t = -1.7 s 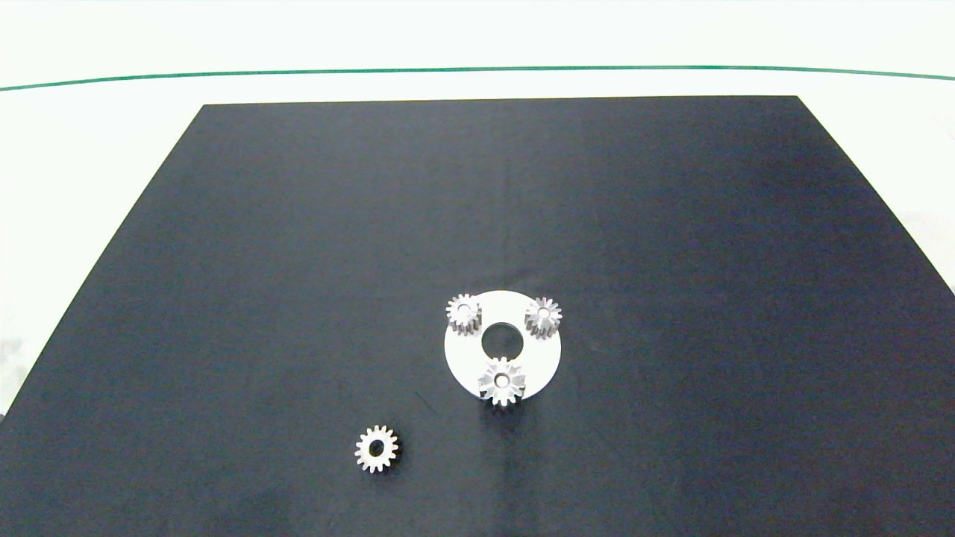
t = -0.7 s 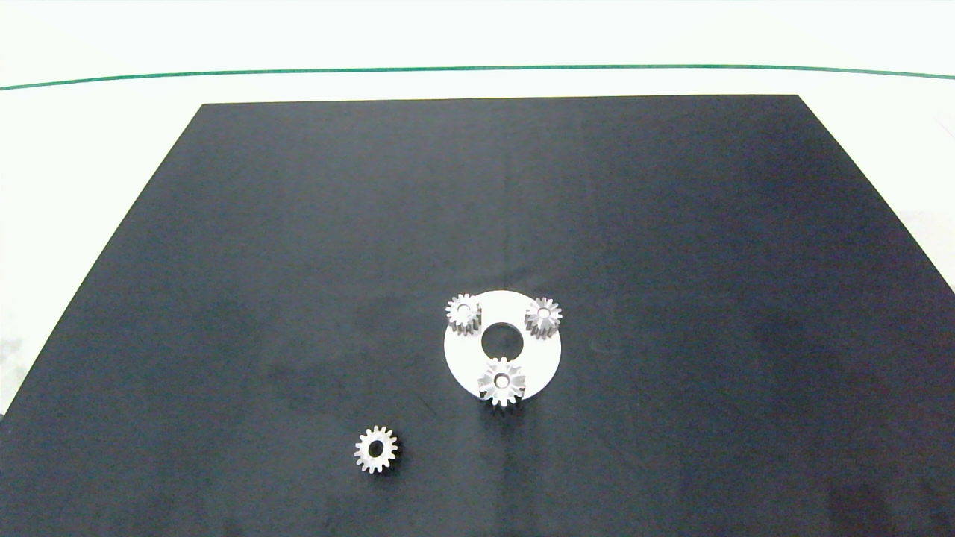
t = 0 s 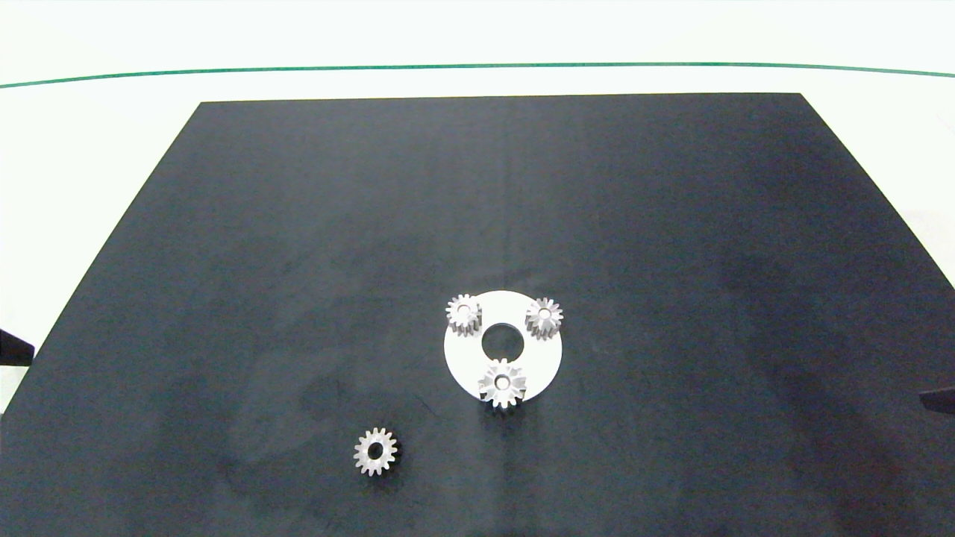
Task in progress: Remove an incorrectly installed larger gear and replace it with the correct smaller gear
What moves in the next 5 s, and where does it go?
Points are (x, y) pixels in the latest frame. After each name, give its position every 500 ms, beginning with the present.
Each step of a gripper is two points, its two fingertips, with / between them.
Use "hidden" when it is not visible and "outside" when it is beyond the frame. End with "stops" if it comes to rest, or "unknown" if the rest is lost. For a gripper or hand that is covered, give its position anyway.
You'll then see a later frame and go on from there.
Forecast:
robot's left gripper: outside/(15, 357) outside/(74, 386) outside/(63, 389) outside/(36, 391) outside/(21, 395) outside outside stops
robot's right gripper: (947, 395)/outside (912, 408)/outside (876, 407)/outside (765, 378)/(859, 325) (661, 408)/(741, 328) (589, 437)/(663, 351) (531, 427)/(605, 352) (502, 417)/(574, 348) (492, 418)/(553, 344) (481, 425)/(537, 352) (469, 412)/(526, 342)

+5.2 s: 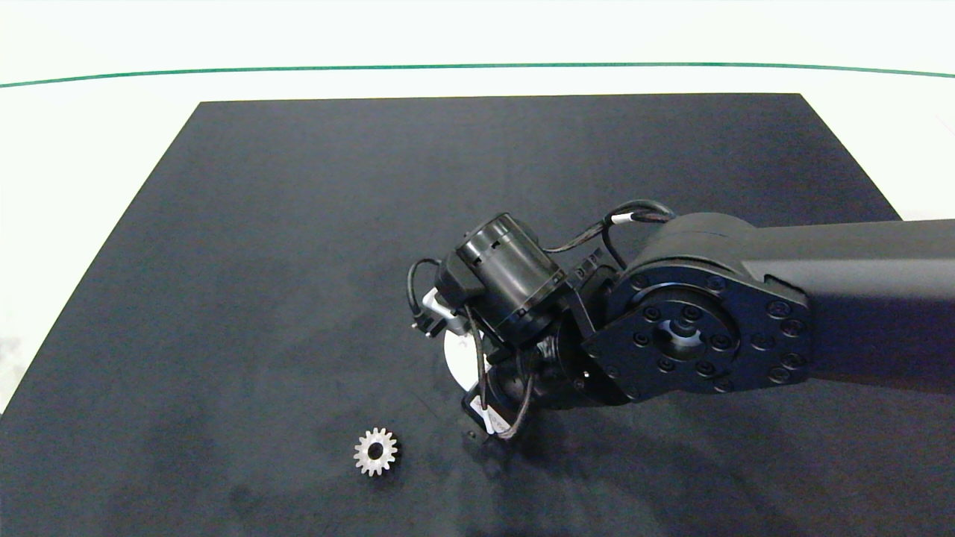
large silver gear: hidden hidden hidden hidden hidden hidden hidden (510, 367) (577, 398) (636, 426) (662, 445)
robot's right gripper: (469, 412)/(524, 343) (473, 407)/(516, 347) (477, 403)/(512, 354) (482, 398)/(508, 361) (488, 393)/(506, 366) (493, 385)/(503, 370) (495, 377)/(498, 371) (500, 367)/(500, 367) (557, 388)/(557, 388) (646, 433)/(646, 433) (654, 444)/(654, 444)

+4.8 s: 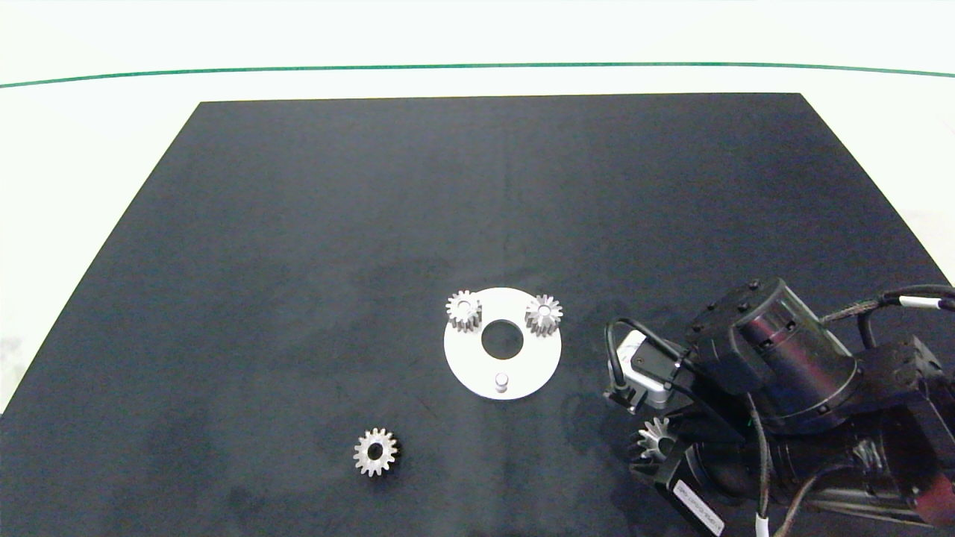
large silver gear: (662, 442) (662, 451) (661, 461) stops
robot's left gripper: outside outside outside outside outside/(31, 449) (82, 410)/(205, 415) (188, 440)/(297, 472) (251, 442)/(354, 482) (296, 444)/(396, 485) (340, 453)/(437, 490) (334, 445)/(429, 476)
robot's right gripper: (651, 438)/(651, 438) (656, 452)/(656, 452) (628, 494)/(680, 416) (639, 486)/(693, 407) (707, 398)/(788, 344) (748, 344)/(844, 308) (766, 331)/(865, 298) (780, 328)/(880, 295) (787, 329)/(888, 296) (792, 333)/(893, 300) (793, 336)/(895, 301)

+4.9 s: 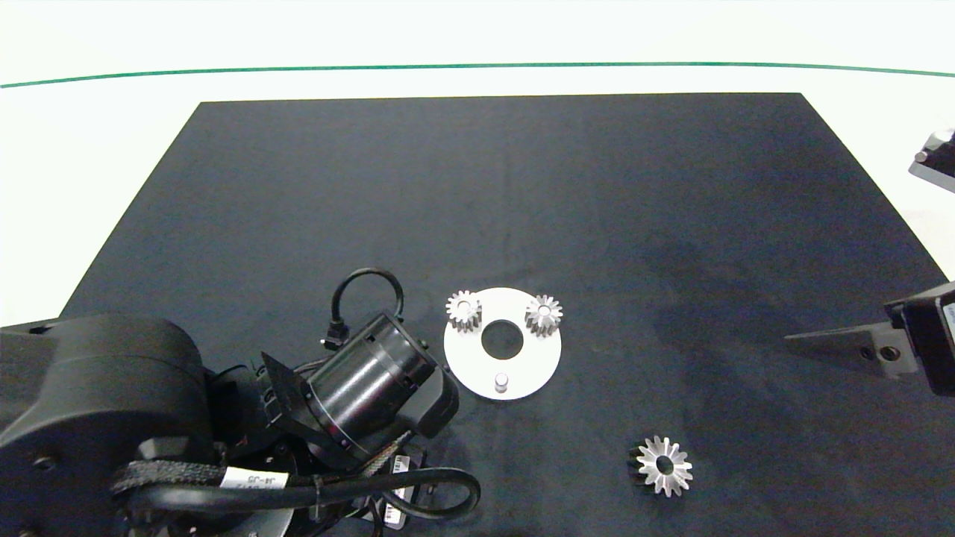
robot's left gripper: (335, 445)/(429, 476) (336, 443)/(429, 472) (336, 441)/(425, 468) (342, 443)/(417, 467) (347, 448)/(409, 467) (352, 453)/(399, 469) (361, 455)/(395, 466) (368, 460)/(387, 466) (371, 456)/(378, 458) (380, 380)/(380, 380) (465, 372)/(465, 372)
robot's right gripper: (793, 336)/(894, 301) (792, 341)/(892, 305) (790, 341)/(890, 305) (787, 340)/(887, 305) (787, 338)/(887, 303) (790, 338)/(891, 304) (791, 338)/(892, 304) (794, 338)/(895, 304) (802, 337)/(903, 303) (835, 329)/(940, 296) (913, 313)/outside

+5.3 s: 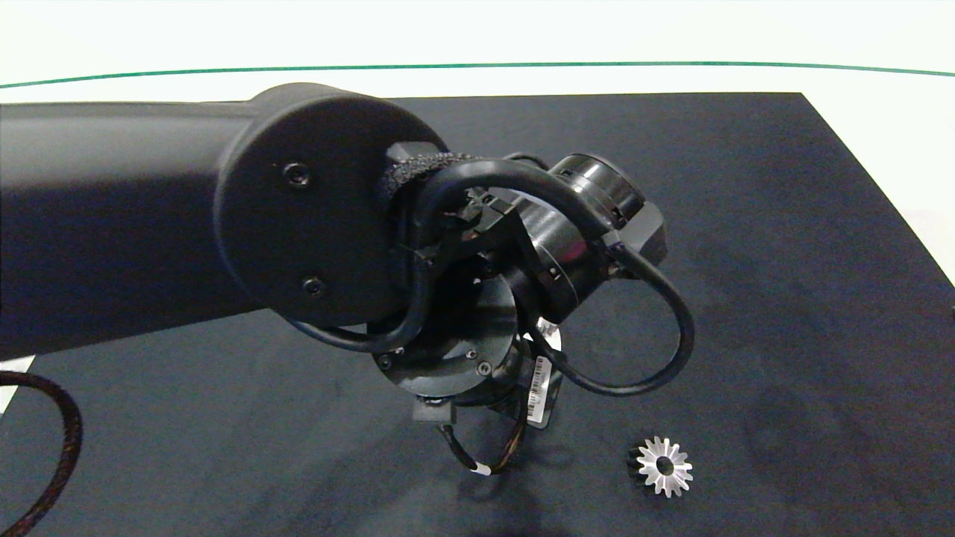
robot's left gripper: (494, 377)/(494, 377) (506, 377)/(506, 377) (509, 374)/(509, 374) (495, 372)/(495, 372) (485, 380)/(485, 380) (507, 381)/(507, 381) (502, 376)/(502, 376) (493, 381)/(493, 381) (494, 386)/(494, 386) (451, 369)/(536, 411) (445, 357)/(534, 396)

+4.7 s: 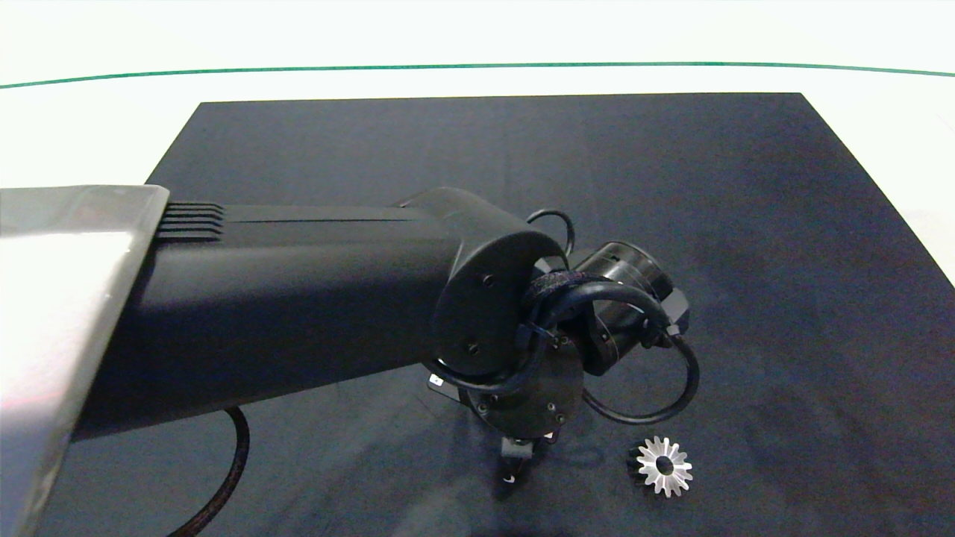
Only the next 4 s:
robot's left gripper: (451, 368)/(538, 408) (403, 335)/(496, 368) (142, 279)/(280, 288) outside/(93, 325) outside/(38, 328) outside outside outside outside
robot's right gripper: outside outside outside (939, 329)/outside (927, 332)/outside (954, 340)/outside outside outside outside

